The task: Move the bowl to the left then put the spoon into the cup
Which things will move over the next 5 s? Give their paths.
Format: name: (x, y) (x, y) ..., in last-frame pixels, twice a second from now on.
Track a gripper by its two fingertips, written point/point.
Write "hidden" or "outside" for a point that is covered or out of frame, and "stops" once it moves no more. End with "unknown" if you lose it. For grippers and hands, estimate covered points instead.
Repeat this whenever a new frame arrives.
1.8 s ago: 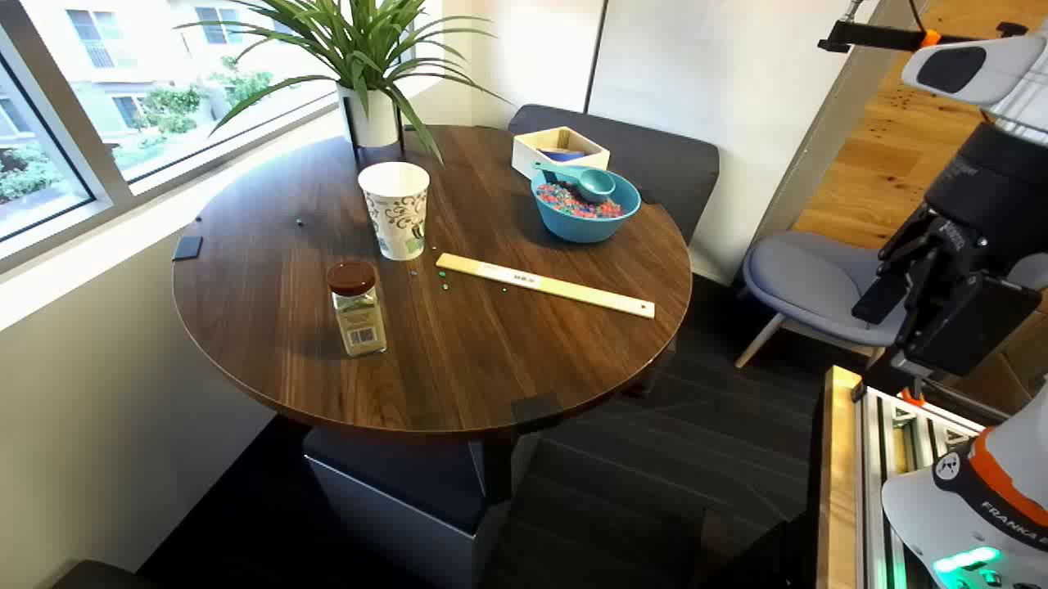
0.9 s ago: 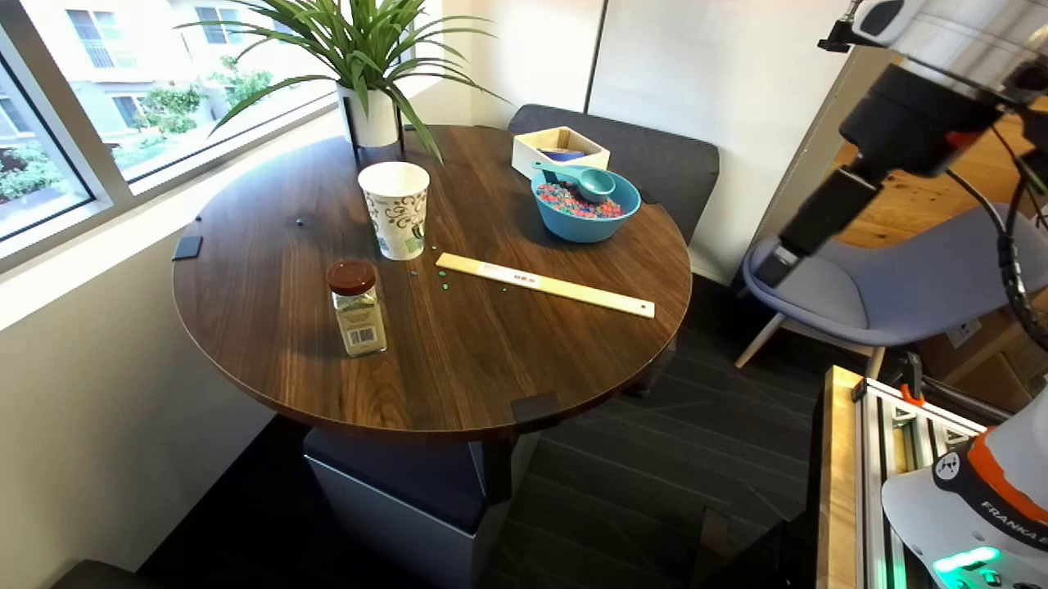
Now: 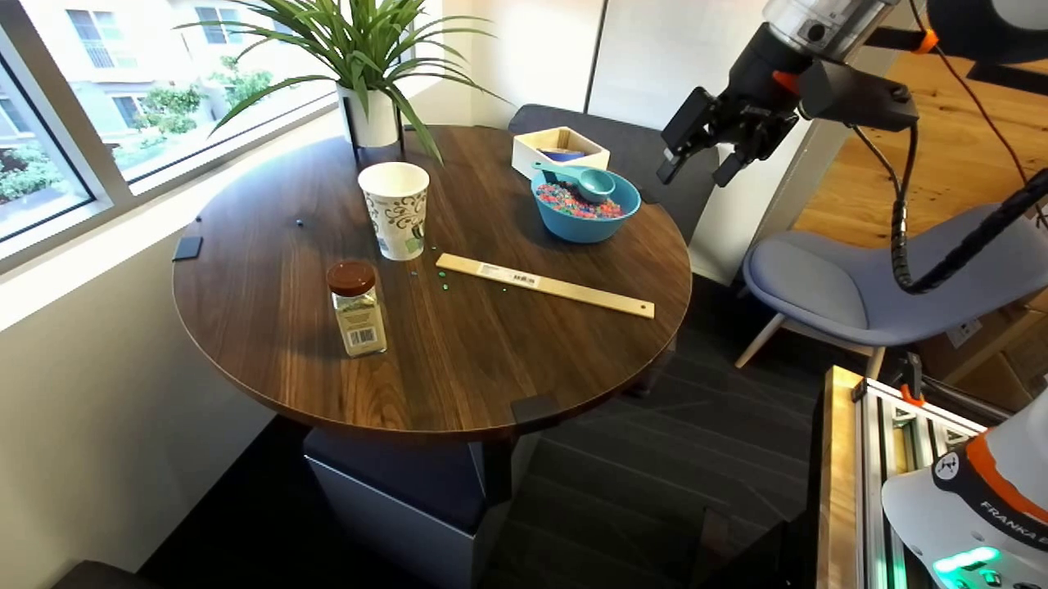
blue bowl of colorful beads: (586, 205) (586, 205) (586, 205) (586, 205) (582, 210) (557, 236) (533, 259) (538, 249) (534, 248) (522, 253) (513, 254)
teal measuring spoon: (583, 180) (583, 180) (583, 180) (583, 180) (581, 184) (549, 209) (516, 232) (515, 224) (507, 226) (494, 233) (485, 234)
wooden paint stick: (545, 285) (545, 285) (545, 285) (545, 285) (545, 285) (536, 303) (527, 324) stops
gripper: (715, 181)/(664, 180) (706, 210)/(652, 199) (668, 217)/(618, 193) (652, 222)/(621, 204) (626, 227)/(618, 221) (614, 240)/(610, 238) (596, 265)/(593, 264) (600, 240)/(597, 239) (593, 236)/(590, 236) (574, 237)/(572, 237) (573, 204)/(553, 200)

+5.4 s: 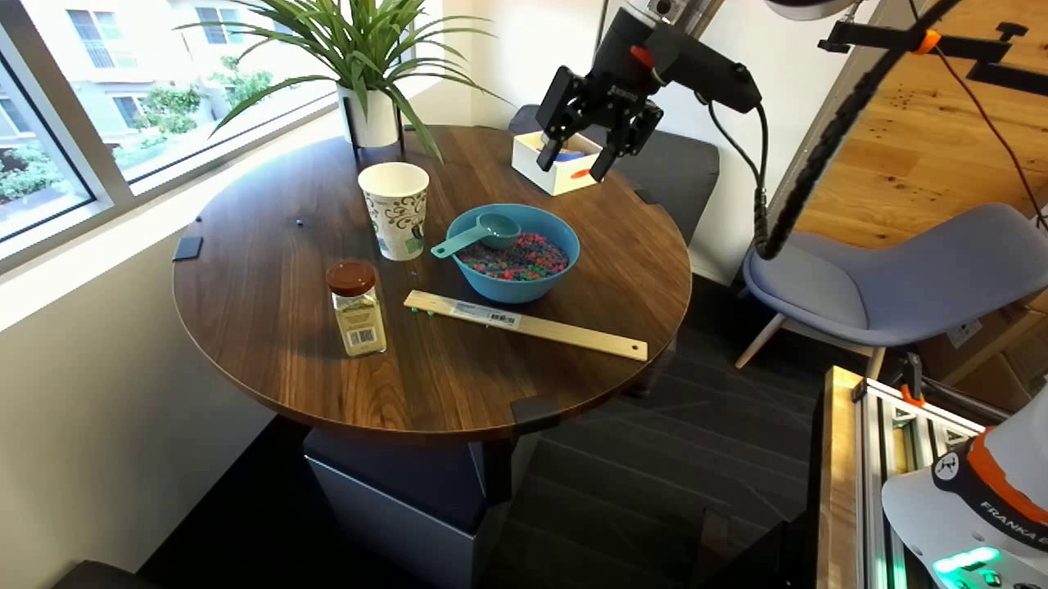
teal measuring spoon: (485, 234) (485, 234) (485, 234) (485, 234) (485, 234) (485, 234) (485, 234) (485, 234) (477, 233) (471, 228) (476, 204)
gripper: (592, 177)/(544, 169) (583, 217)/(517, 214) (572, 221)/(501, 216) (571, 220)/(501, 215) (559, 240)/(486, 223) (540, 242)/(469, 217) (549, 241)/(487, 214) (502, 244)/(470, 224) (487, 238)/(457, 213) (476, 238)/(456, 221) (471, 227)/(468, 224)

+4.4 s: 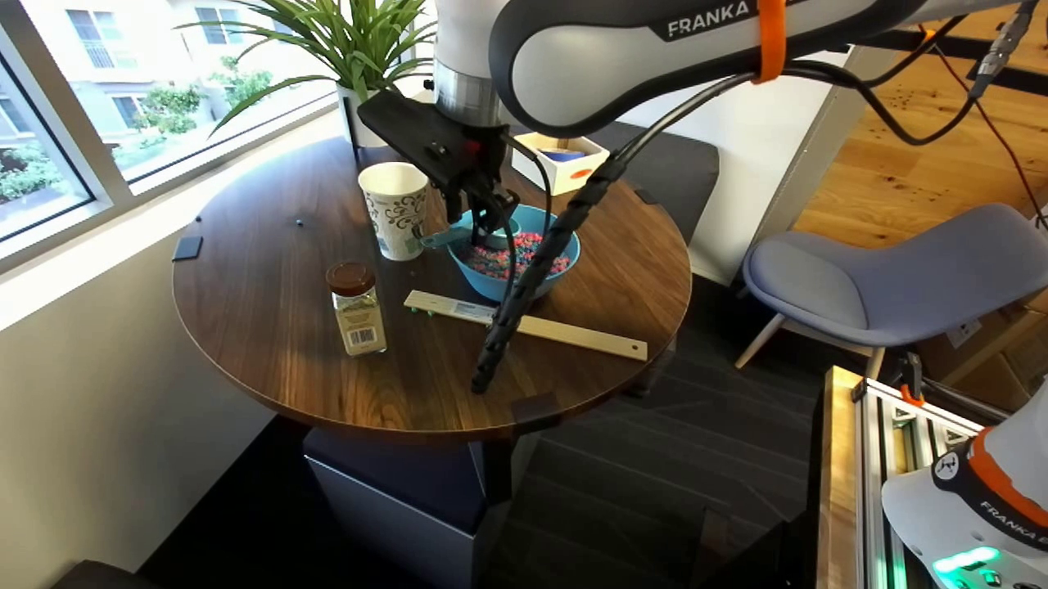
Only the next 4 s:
teal measuring spoon: (470, 232) (475, 208) (479, 184) (475, 164) (437, 159) (398, 154) (377, 155) (391, 189) hidden
gripper: (479, 241)/(455, 221) (472, 229)/(468, 226) (472, 203)/(468, 200) (453, 166)/(448, 162) (389, 146)/(384, 142) (361, 118)/(356, 113) (359, 142)/(354, 138) (373, 150)/(355, 132) (397, 126)/(349, 76)

